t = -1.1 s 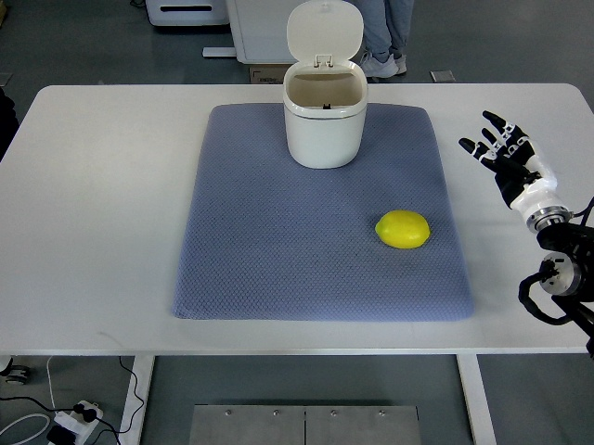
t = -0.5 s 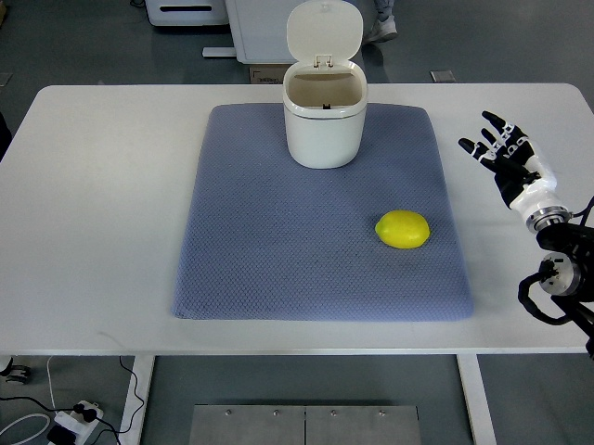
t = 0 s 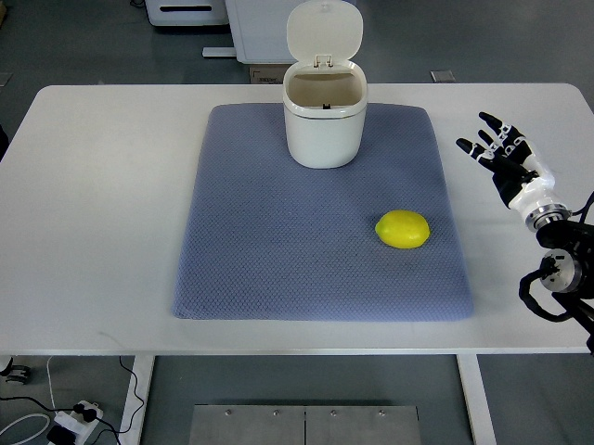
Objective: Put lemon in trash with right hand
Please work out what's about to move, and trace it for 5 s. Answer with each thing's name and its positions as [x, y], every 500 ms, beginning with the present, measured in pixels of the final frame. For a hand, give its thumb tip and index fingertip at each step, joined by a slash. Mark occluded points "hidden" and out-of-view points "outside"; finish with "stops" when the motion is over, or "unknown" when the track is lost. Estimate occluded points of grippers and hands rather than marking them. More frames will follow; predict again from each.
yellow lemon: [403, 229] [403, 229] [403, 229] [403, 229] [403, 229] [403, 229] [403, 229] [403, 229] [402, 228] [401, 224] [413, 201]
black and white robot hand: [458, 141]/[480, 114] [466, 137]/[487, 112] [471, 134]/[488, 108] [481, 141]/[493, 105] [479, 155]/[491, 109] [461, 194]/[462, 143] [430, 234]/[421, 182] [416, 250]/[403, 199] [409, 252]/[397, 203] [404, 246]/[393, 202] [414, 222]/[404, 180]

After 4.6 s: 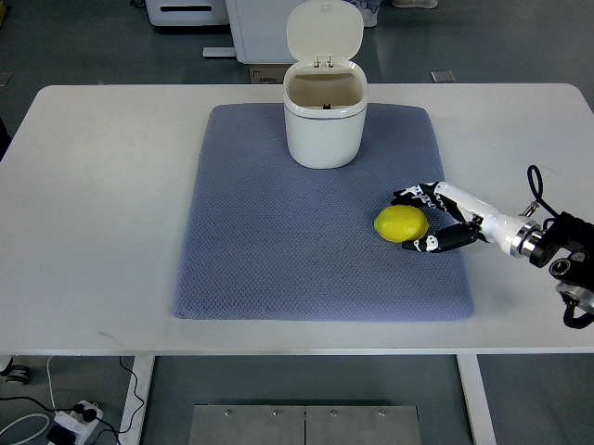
yellow lemon: [401, 223] [416, 196] [431, 167] [410, 106] [387, 60] [360, 65] [334, 70] [333, 73] [329, 85] hidden hidden
black and white robot hand: [403, 245]/[392, 202] [417, 217]/[407, 175] [431, 188]/[421, 147] [407, 126]/[402, 85] [383, 79]/[382, 37] [356, 84]/[356, 43] [330, 88]/[329, 49] [331, 92]/[326, 53] [331, 93]/[325, 53] [352, 90]/[347, 46] [395, 87]/[395, 43]

